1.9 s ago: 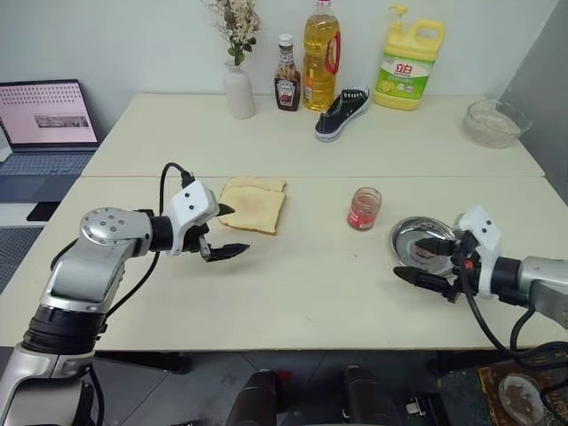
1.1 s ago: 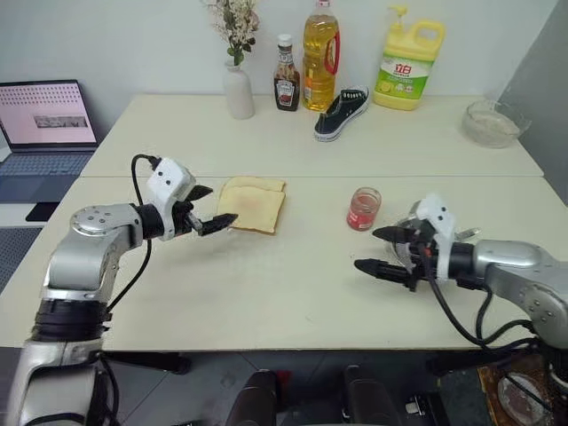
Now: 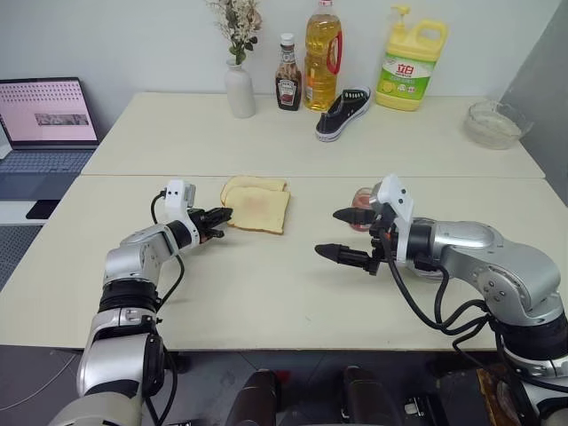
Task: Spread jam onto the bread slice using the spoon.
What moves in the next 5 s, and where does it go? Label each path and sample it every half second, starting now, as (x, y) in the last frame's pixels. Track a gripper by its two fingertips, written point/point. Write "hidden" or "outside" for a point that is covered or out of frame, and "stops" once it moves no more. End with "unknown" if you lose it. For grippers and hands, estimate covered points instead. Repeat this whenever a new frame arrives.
bread slice: (257, 209) (296, 254) (318, 274) (323, 273) (325, 272) (322, 272) stops
metal spoon: hidden (446, 243) (450, 245) (452, 246) (452, 246) (447, 244) (441, 241) (440, 237) (442, 197) (402, 168) (375, 184)
left gripper: (231, 217)/(233, 209) (272, 234)/(275, 230) (300, 245)/(299, 240) (313, 243)/(308, 226) (321, 247)/(315, 214) (338, 257)/(332, 214) (345, 264)/(337, 219) (341, 262)/(333, 218) (325, 246)/(316, 205) (318, 233)/(305, 195) (316, 232)/(300, 195)
right gripper: (314, 248)/(332, 215) (360, 256)/(379, 225) (374, 260)/(396, 230) (382, 263)/(406, 235) (444, 249)/(456, 236) (473, 232)/(475, 227) (458, 219)/(460, 214) (454, 218)/(455, 213) (452, 176)/(454, 170) (406, 144)/(407, 138) (370, 167)/(373, 162)

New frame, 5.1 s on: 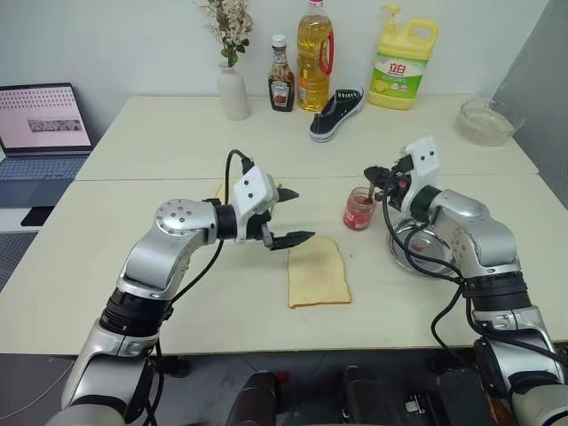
metal spoon: (371, 189) (367, 195) (373, 186) (381, 179) (356, 177) (389, 160) (374, 179) (368, 184) hidden hidden hidden
left gripper: (315, 233)/(299, 195) (315, 232)/(299, 194) (315, 230)/(299, 192) (316, 229)/(301, 191) (295, 252)/(286, 211) (295, 253)/(285, 212) (306, 248)/(296, 207) stops
right gripper: (364, 174)/(367, 169) (357, 183)/(360, 177) (374, 170)/(376, 164) (395, 157)/(398, 151) (365, 148)/(368, 143) (400, 132)/(403, 127) (376, 154)/(379, 150) (359, 163)/(362, 158) (347, 192)/(351, 186) (346, 187)/(350, 183) (355, 184)/(358, 180)

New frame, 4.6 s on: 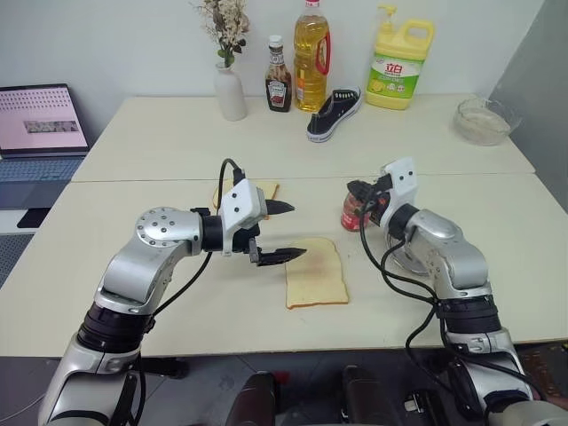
metal spoon: hidden hidden (368, 194) (371, 189) (376, 184) (378, 180) (353, 178) (327, 215) (317, 246) stops
left gripper: (307, 250)/(295, 209) (307, 248)/(295, 207) (308, 246)/(295, 205) (308, 245)/(296, 204) (307, 245)/(296, 204) (303, 246)/(292, 205) (288, 252)/(279, 209) (273, 277)/(266, 233) (269, 300)/(260, 256) (271, 298)/(261, 255) (271, 291)/(260, 248)
right gripper: (347, 186)/(351, 182) (357, 183)/(360, 179) (367, 180)/(370, 176) (375, 171)/(378, 167) (386, 164)/(389, 160) (390, 157)/(393, 153) (368, 150)/(371, 146) (330, 184)/(332, 180) (308, 218)/(311, 215) (304, 221)/(307, 218) (309, 217)/(311, 214)

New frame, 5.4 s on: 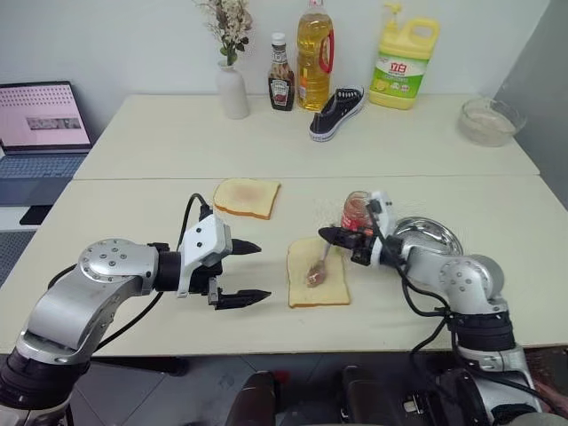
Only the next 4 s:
metal spoon: (324, 257) (328, 239) (322, 252) (357, 227) (424, 218) (440, 237) (439, 238) stops
left gripper: (272, 293)/(262, 250) (271, 289)/(261, 247) (272, 289)/(262, 246) (276, 288)/(268, 245) (318, 288)/(316, 241) (354, 288)/(354, 242) (335, 277)/(333, 233) (310, 262)/(305, 221) (286, 248)/(277, 209)
right gripper: (318, 233)/(320, 229) (326, 209)/(328, 205) (318, 226)/(319, 223) (358, 201)/(359, 197) (435, 193)/(438, 188) (453, 217)/(455, 211) (458, 212)/(471, 204) (464, 204)/(490, 194) (470, 197)/(509, 185)

